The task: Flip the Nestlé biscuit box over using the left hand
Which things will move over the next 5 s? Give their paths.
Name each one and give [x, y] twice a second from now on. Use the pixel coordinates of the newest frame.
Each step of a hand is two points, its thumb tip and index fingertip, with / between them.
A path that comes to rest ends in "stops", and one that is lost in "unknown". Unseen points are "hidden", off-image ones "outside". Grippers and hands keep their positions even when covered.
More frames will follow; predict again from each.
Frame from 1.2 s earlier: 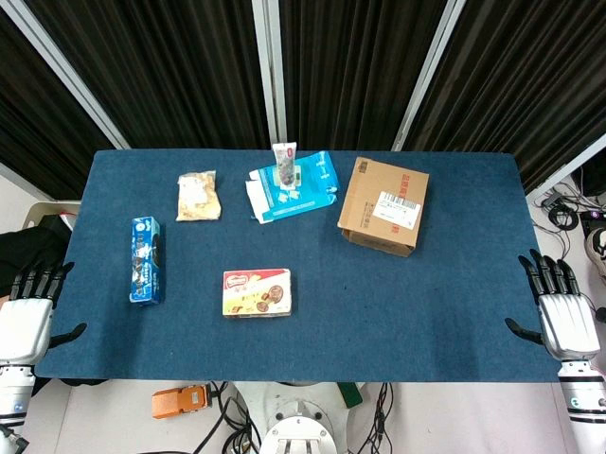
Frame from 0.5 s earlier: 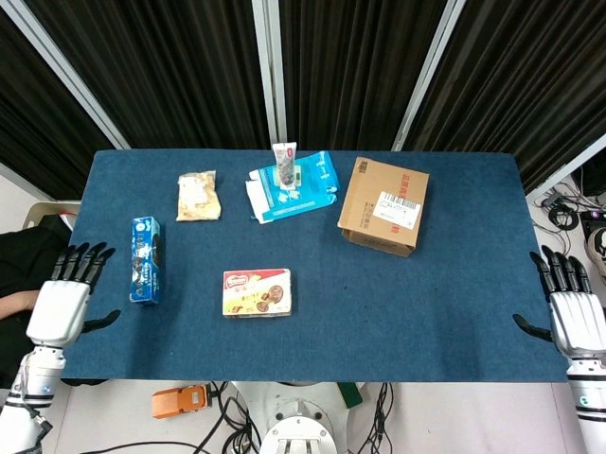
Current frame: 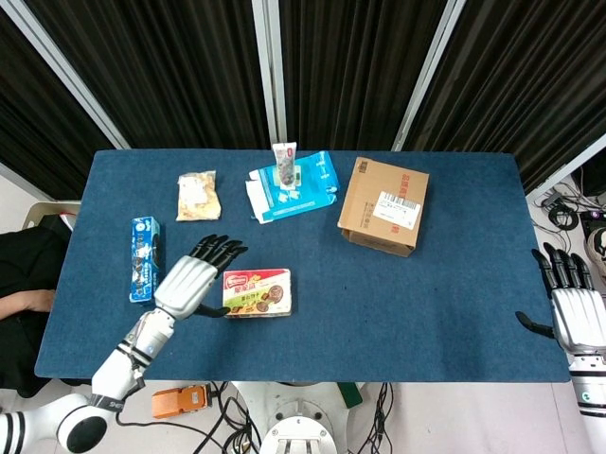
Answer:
Nestlé biscuit box: [257, 293] [257, 293] [257, 293] [257, 292] [262, 280] [273, 263] [279, 257] [282, 259] [276, 257] [269, 256] [266, 256]
left robot hand: [230, 309]/[248, 248] [283, 322]/[307, 259] [288, 317]/[302, 257] [287, 315]/[298, 262] [291, 301]/[299, 257] [298, 281]/[302, 237] [294, 268]/[296, 225] [295, 273]/[298, 229] [282, 273]/[284, 216] [267, 274]/[270, 210] [252, 277]/[265, 214]

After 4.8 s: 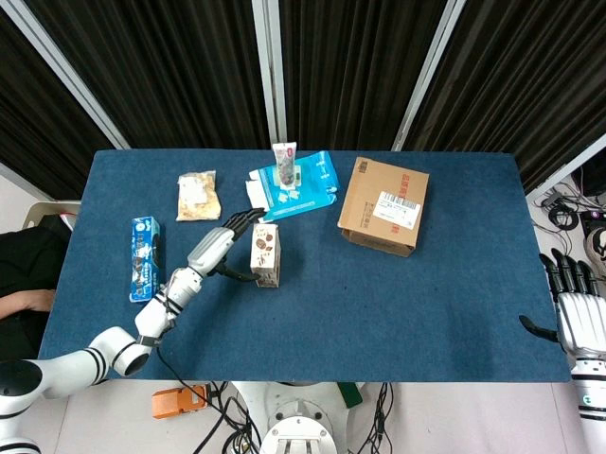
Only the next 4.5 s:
Nestlé biscuit box: [266, 255] [265, 256] [265, 256] [265, 256] [266, 256] [273, 251] [291, 247] [292, 257] [288, 261] [286, 262]
left robot hand: [259, 276]/[265, 213] [243, 279]/[265, 215] [255, 272]/[282, 213] [269, 281]/[294, 221] [267, 277]/[287, 222] [270, 269]/[284, 220] [284, 265]/[288, 215] [280, 275]/[285, 227] [264, 278]/[271, 225] [233, 268]/[237, 205]

